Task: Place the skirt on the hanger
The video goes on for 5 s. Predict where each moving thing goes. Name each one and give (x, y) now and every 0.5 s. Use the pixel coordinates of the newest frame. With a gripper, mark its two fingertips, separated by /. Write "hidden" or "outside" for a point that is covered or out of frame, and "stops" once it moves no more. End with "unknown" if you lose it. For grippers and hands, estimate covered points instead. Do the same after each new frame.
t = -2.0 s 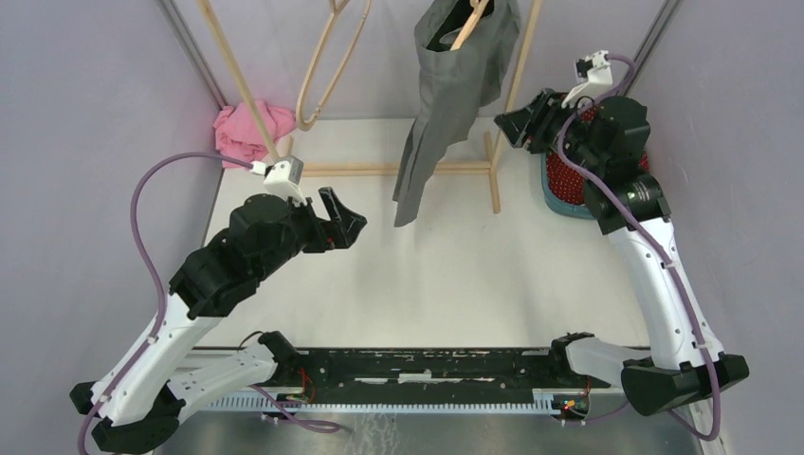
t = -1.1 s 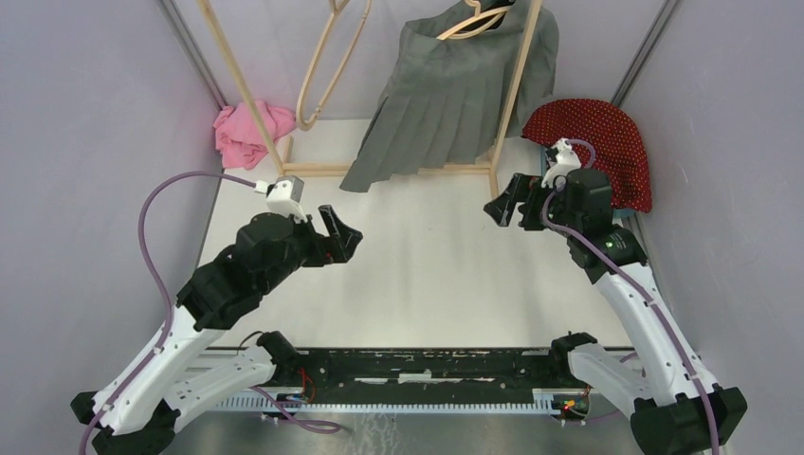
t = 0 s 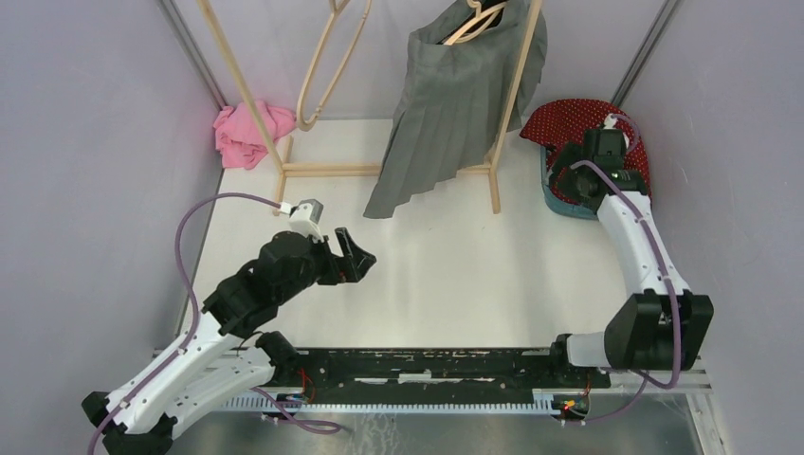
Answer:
red polka-dot skirt: (588, 151) (588, 151) (588, 151) (588, 151) (588, 151) (588, 151) (588, 151) (588, 151) (587, 148) (582, 138) (585, 126)
robot's left gripper: (343, 258)/(373, 256) (359, 261)/(388, 262) (362, 262)/(391, 263) (362, 262)/(391, 263) (363, 263)/(391, 263) (365, 264)/(394, 265) (378, 265)/(405, 267) stops
robot's right gripper: (547, 182)/(574, 196) (586, 185)/(601, 201) (582, 190)/(596, 205) (589, 196)/(589, 196) (596, 169)/(596, 169) (593, 156)/(615, 180) (581, 177)/(604, 199) (586, 190)/(596, 199) (585, 188)/(585, 188) (594, 140)/(594, 140) (627, 86)/(627, 86)

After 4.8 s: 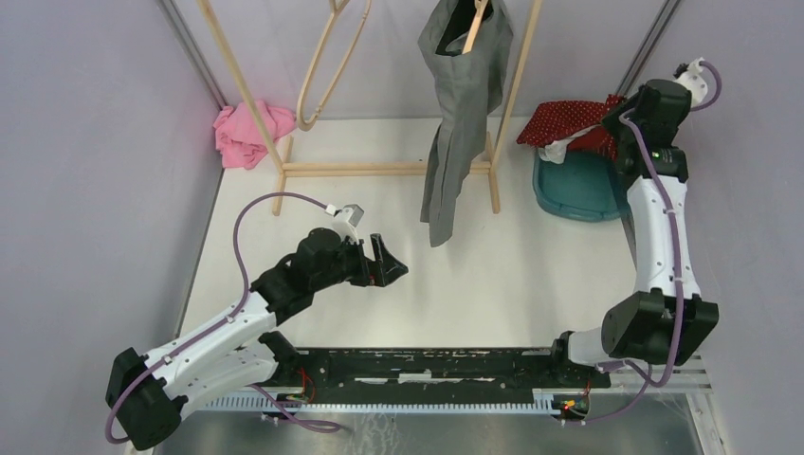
red polka-dot skirt: (577, 128) (601, 122) (625, 126) (602, 140) (547, 154) (488, 158) (451, 218) (467, 201) (451, 218) (450, 226) (468, 235)
robot's left gripper: (380, 266)/(406, 268) (379, 267)/(405, 269) (379, 268)/(405, 270) (379, 269)/(405, 271) (386, 281)/(407, 281) (390, 282)/(410, 278) (377, 273)/(396, 267) (378, 285)/(399, 275) (385, 275)/(400, 268) (405, 281)/(420, 275) (421, 284)/(440, 279)
robot's right gripper: (612, 111)/(612, 111) (649, 54)/(649, 54) (670, 36)/(670, 36) outside (598, 25)/(598, 25) (497, 74)/(497, 74) (466, 113)/(466, 113) (464, 126)/(464, 126) (452, 141)/(452, 141) (444, 151)/(444, 151) (510, 166)/(510, 166)

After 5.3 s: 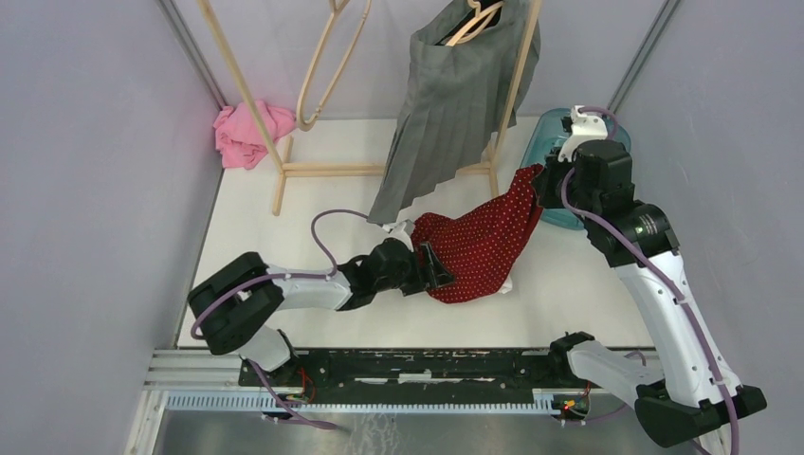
red polka-dot skirt: (481, 241) (482, 246) (469, 250) (442, 235) (429, 212) (430, 234) (432, 278) stops
robot's left gripper: (433, 284)/(454, 278) (449, 289)/(452, 288) (424, 263)/(424, 263) (378, 213)/(378, 213) (365, 177)/(365, 177) (365, 255)/(365, 255) (355, 282)/(373, 277) (344, 259)/(371, 250) (348, 276)/(375, 266) stops
robot's right gripper: (534, 180)/(534, 180) (536, 187)/(536, 187) (530, 191)/(530, 191) (516, 177)/(516, 177) (506, 154)/(506, 154) (502, 226)/(504, 226) (490, 231)/(510, 229) (458, 203)/(474, 204) (444, 212)/(457, 212) (439, 219)/(449, 217) (467, 223)/(467, 223)

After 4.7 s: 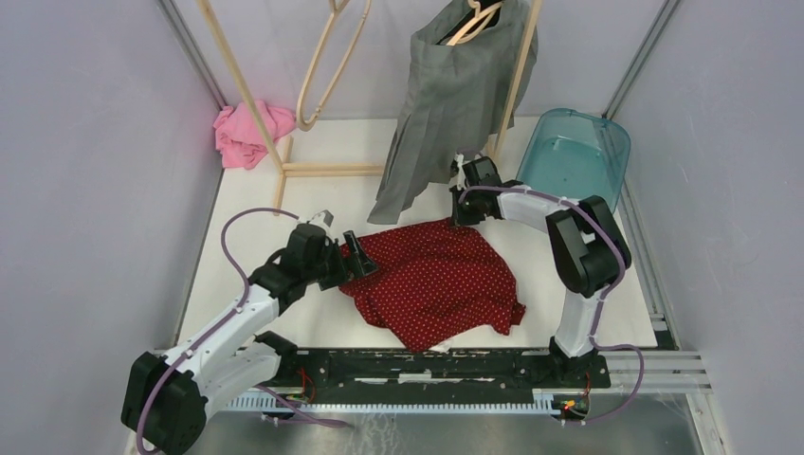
red polka-dot skirt: (432, 282) (437, 282) (437, 282) (437, 282) (437, 284) (431, 269) (416, 207) (416, 209) (403, 170) (400, 217) (398, 243)
robot's left gripper: (349, 276)/(376, 267) (353, 271)/(380, 260) (350, 233)/(376, 219) (349, 243)/(376, 230) (371, 236)/(371, 236) (356, 218)/(356, 218) (339, 149)/(339, 149) (344, 163)/(344, 163) (340, 111)/(340, 111) (342, 234)/(342, 234) (338, 270)/(347, 264)
robot's right gripper: (452, 225)/(452, 225) (477, 218)/(477, 218) (476, 222)/(476, 222) (477, 224)/(477, 224) (475, 226)/(475, 226) (480, 221)/(480, 221) (487, 158)/(487, 158) (480, 158)/(480, 158) (467, 116)/(467, 116) (469, 221)/(469, 221) (469, 268)/(480, 267)

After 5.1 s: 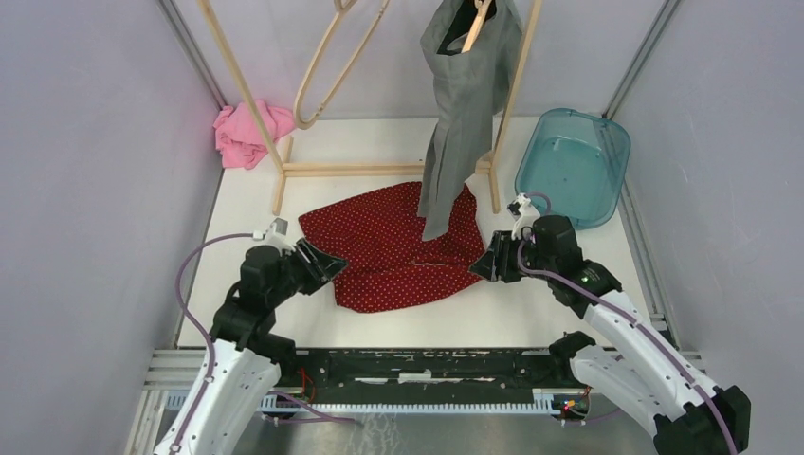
robot's left gripper: (338, 269)/(347, 262) (339, 269)/(352, 258) (340, 265)/(353, 254) (343, 270)/(355, 261) (368, 281)/(368, 281) (370, 291)/(370, 291) (369, 323)/(369, 323) (362, 332)/(369, 329) (361, 317)/(369, 314) (351, 312)/(359, 307) (340, 313)/(349, 307)
robot's right gripper: (470, 269)/(481, 267) (466, 255)/(478, 253) (459, 278)/(465, 276) (466, 297)/(475, 295) (467, 293)/(477, 291) (463, 286)/(474, 284) (438, 281)/(450, 277) (430, 316)/(441, 309) (434, 319)/(447, 310) (403, 320)/(414, 304) (387, 319)/(396, 303)

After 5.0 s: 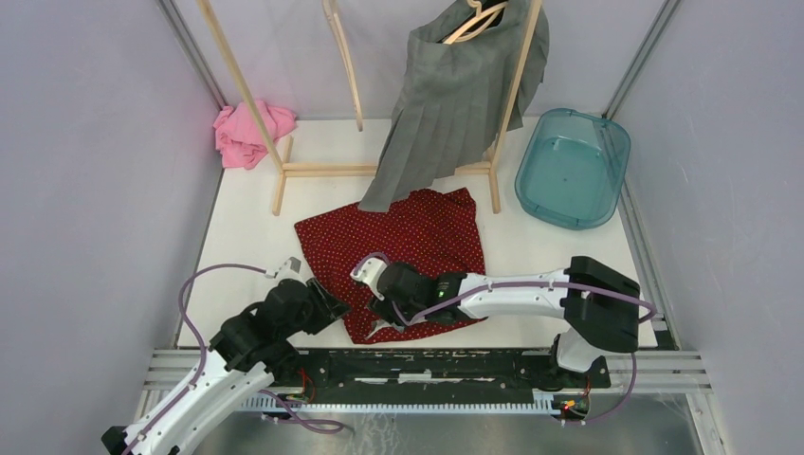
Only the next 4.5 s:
red polka-dot skirt: (398, 261) (398, 261) (399, 267) (400, 275) stops
robot's right gripper: (387, 319)/(396, 303) (380, 314)/(387, 301) (381, 316)/(381, 316) (399, 351)/(403, 340) (412, 333)/(427, 312) (449, 302)/(468, 296) (471, 296)/(491, 297) (474, 288)/(492, 286) (403, 338)/(414, 326) (373, 356)/(385, 343)

